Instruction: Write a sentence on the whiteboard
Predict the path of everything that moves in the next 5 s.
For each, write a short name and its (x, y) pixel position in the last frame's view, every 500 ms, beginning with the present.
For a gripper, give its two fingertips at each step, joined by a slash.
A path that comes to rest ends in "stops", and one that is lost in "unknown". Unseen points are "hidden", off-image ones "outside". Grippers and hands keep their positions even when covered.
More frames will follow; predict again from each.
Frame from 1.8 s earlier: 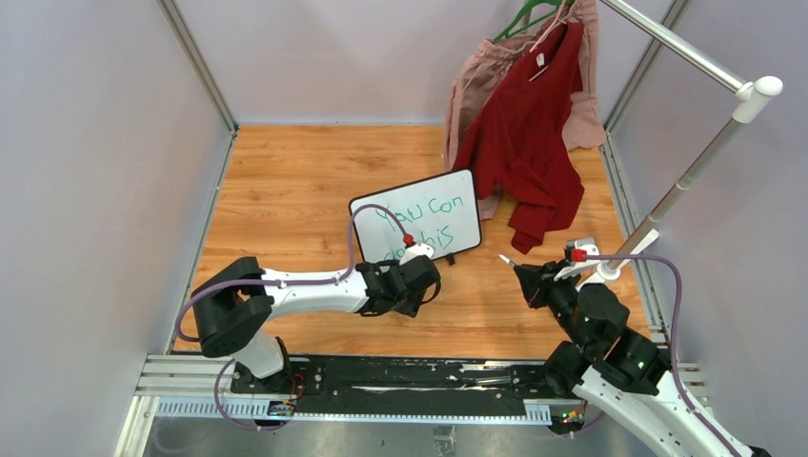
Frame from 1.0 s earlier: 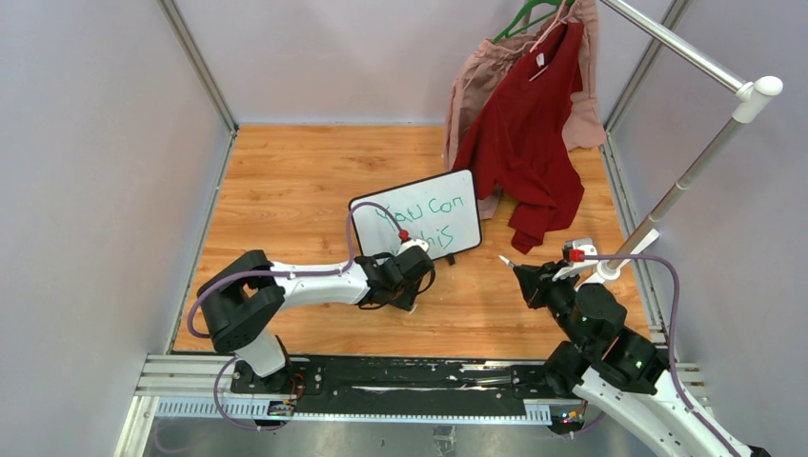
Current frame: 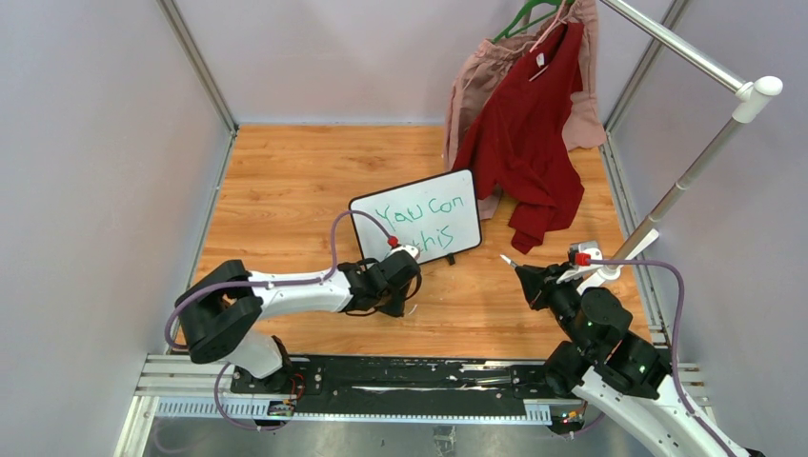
white marker pen: (520, 269) (502, 267) (480, 258) (475, 253) (473, 252) (473, 251) (480, 243) (483, 234) (471, 218) (447, 215) (416, 219)
green marker cap: hidden hidden hidden hidden hidden hidden hidden (389, 268) (371, 202) (355, 174) (339, 168)
robot's left gripper: (399, 306)/(403, 308) (398, 305)/(401, 306) (391, 312)/(395, 313) (391, 312)/(395, 313) (390, 313)/(394, 314) (391, 314)/(394, 315) (392, 310)/(395, 312) (388, 269)/(391, 270) (364, 191)/(368, 193) (358, 174)/(360, 175) (340, 165)/(339, 165)
robot's right gripper: (519, 266)/(522, 265) (500, 264)/(503, 263) (477, 252)/(480, 252) (470, 247)/(473, 247) (471, 246)/(474, 246) (470, 246)/(473, 246) (479, 236)/(482, 235) (483, 232)/(485, 230) (464, 217)/(467, 215) (460, 203)/(462, 200) (418, 213)/(420, 209)

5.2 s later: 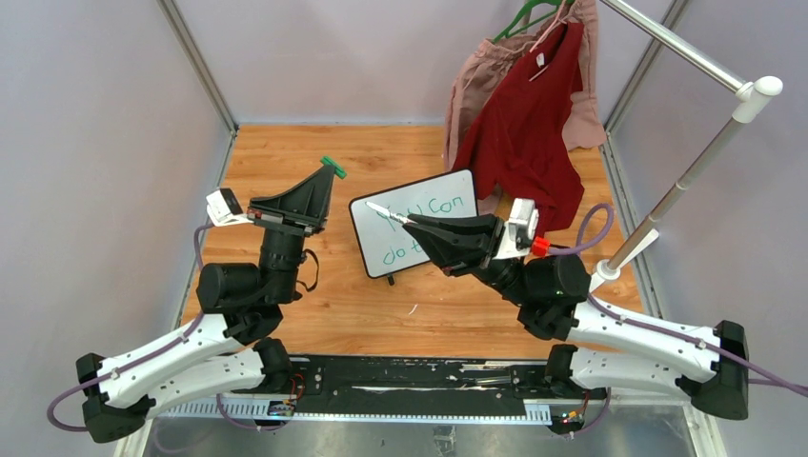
white marker pen: (407, 221) (391, 211) (390, 206) (389, 206) (389, 206) (389, 206) (390, 202) (395, 197) (397, 197) (401, 197) (406, 198)
green marker cap: (333, 167) (328, 169) (329, 172) (337, 172) (340, 172) (345, 173) (352, 171) (361, 162) (363, 160) (366, 159) (370, 162)
robot's left gripper: (334, 163)/(333, 163) (330, 166)/(328, 165) (331, 168)/(330, 168) (339, 169)/(338, 168) (340, 168)/(338, 168) (347, 170)/(345, 170) (356, 169)/(354, 169) (366, 161)/(364, 161) (368, 160)/(366, 159) (384, 169)/(380, 168) (375, 167)/(368, 167)
robot's right gripper: (406, 220)/(408, 216) (388, 212)/(391, 208) (387, 208)/(389, 204) (386, 208)/(389, 204) (386, 208)/(389, 204) (385, 208)/(388, 204) (384, 200)/(387, 196) (384, 192)/(388, 189) (388, 190)/(393, 187) (388, 191)/(392, 188) (400, 194)/(404, 190)

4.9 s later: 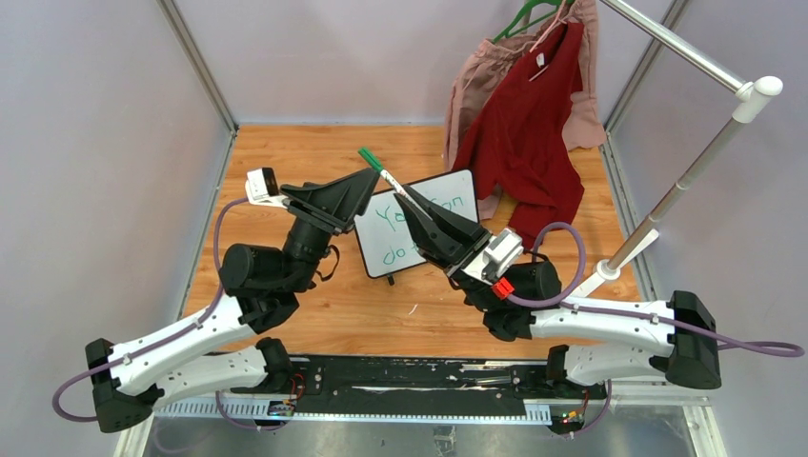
white marker pen: (407, 196) (403, 204) (402, 208) (403, 206) (405, 201) (399, 196) (404, 209) (439, 249) (445, 286) (446, 298) (447, 311)
green marker cap: (371, 159) (367, 174) (367, 179) (369, 177) (371, 171) (365, 166) (369, 181) (408, 232) (423, 277) (424, 289) (424, 299)
robot's left gripper: (380, 168)/(372, 168) (366, 156)/(360, 158) (368, 158)/(367, 158) (378, 156)/(377, 156) (382, 153)/(381, 153) (377, 149)/(376, 148) (390, 199)/(391, 200) (313, 208)/(328, 204) (284, 246)/(319, 239) (285, 254)/(323, 249) (296, 258)/(335, 256)
robot's right gripper: (397, 192)/(401, 189) (395, 203)/(399, 199) (391, 206)/(394, 202) (393, 203)/(397, 199) (393, 195)/(397, 191) (388, 189)/(391, 185) (394, 207)/(397, 202) (431, 256)/(434, 252) (443, 281)/(445, 280) (440, 296)/(443, 296) (452, 298)/(466, 298)

